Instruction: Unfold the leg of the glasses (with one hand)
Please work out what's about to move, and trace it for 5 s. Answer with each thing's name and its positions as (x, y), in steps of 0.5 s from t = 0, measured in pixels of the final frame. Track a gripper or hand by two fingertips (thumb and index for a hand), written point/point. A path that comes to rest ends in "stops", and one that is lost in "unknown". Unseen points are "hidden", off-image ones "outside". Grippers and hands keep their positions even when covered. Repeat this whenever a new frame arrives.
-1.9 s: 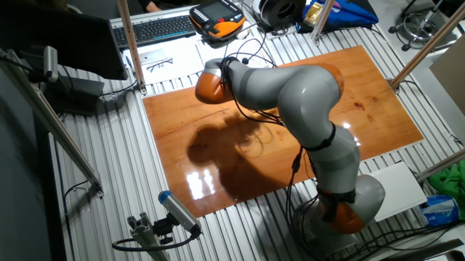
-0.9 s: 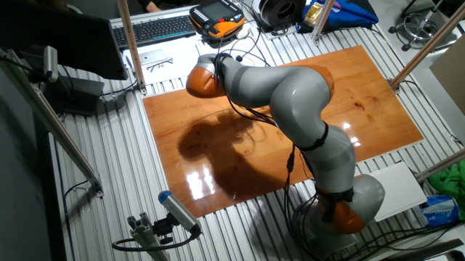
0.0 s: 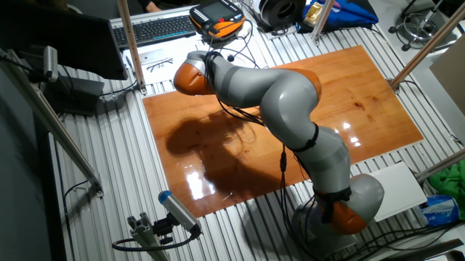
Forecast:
gripper: (264, 91)/(264, 90) (258, 95)/(258, 95) (256, 97)/(257, 96) (253, 97)/(255, 96) (261, 92)/(261, 92) (269, 90)/(269, 90) (272, 91)/(272, 91) (272, 93)/(272, 93) (269, 92)/(269, 92) stops

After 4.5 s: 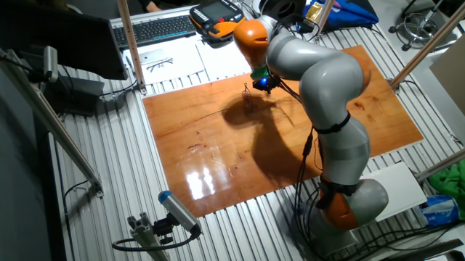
thin-framed glasses: (247, 97) (247, 97) (247, 97) (247, 97) (247, 97) (246, 97) (244, 98) (241, 98) (239, 98) stops
gripper: (268, 92)/(268, 92) (265, 91)/(265, 91) (263, 91)/(263, 91) (258, 92)/(258, 92) (254, 95)/(254, 95) (248, 98)/(248, 98) (243, 101)/(243, 101) stops

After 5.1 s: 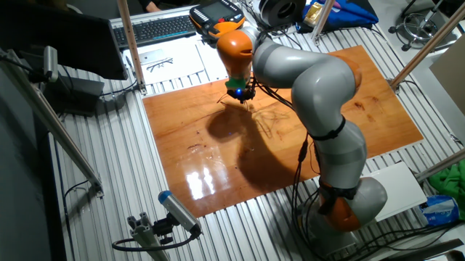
gripper: (242, 101)/(242, 101) (242, 100)/(242, 100) (242, 100)/(242, 100) (242, 100)/(242, 100) (242, 100)/(242, 100) (242, 100)/(242, 100) (241, 100)/(241, 100) (235, 99)/(235, 99) (231, 99)/(231, 99) (229, 99)/(229, 99) (229, 105)/(229, 105)

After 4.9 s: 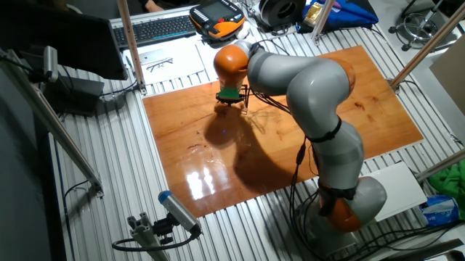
human hand: (153, 12)/(163, 9) (153, 12)/(163, 9) (153, 12)/(162, 9) (153, 12)/(162, 9) (153, 12)/(162, 9) (153, 12)/(162, 9) (157, 9)/(163, 9) (163, 5)/(164, 9) (163, 6)/(164, 9) (166, 5)/(168, 9) (167, 3)/(168, 8)
gripper: (229, 104)/(229, 104) (231, 108)/(231, 108) (234, 113)/(234, 113) (240, 115)/(240, 115) (243, 115)/(243, 115) (242, 112)/(242, 112) (243, 105)/(243, 105) (247, 96)/(247, 96) (252, 88)/(252, 88) stops

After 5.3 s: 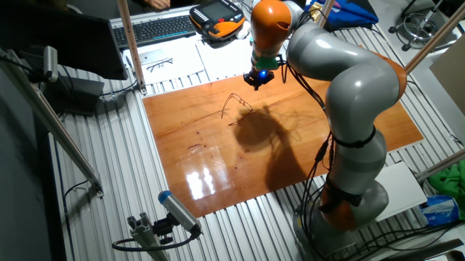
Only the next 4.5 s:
human hand: (169, 1)/(169, 7) (173, 8)/(173, 15) (178, 12)/(179, 19) (178, 13)/(178, 20) (178, 13)/(178, 21) (176, 15)/(175, 22) (170, 16)/(168, 25) (167, 18)/(167, 28) (169, 18)/(169, 28) (184, 15)/(184, 22)

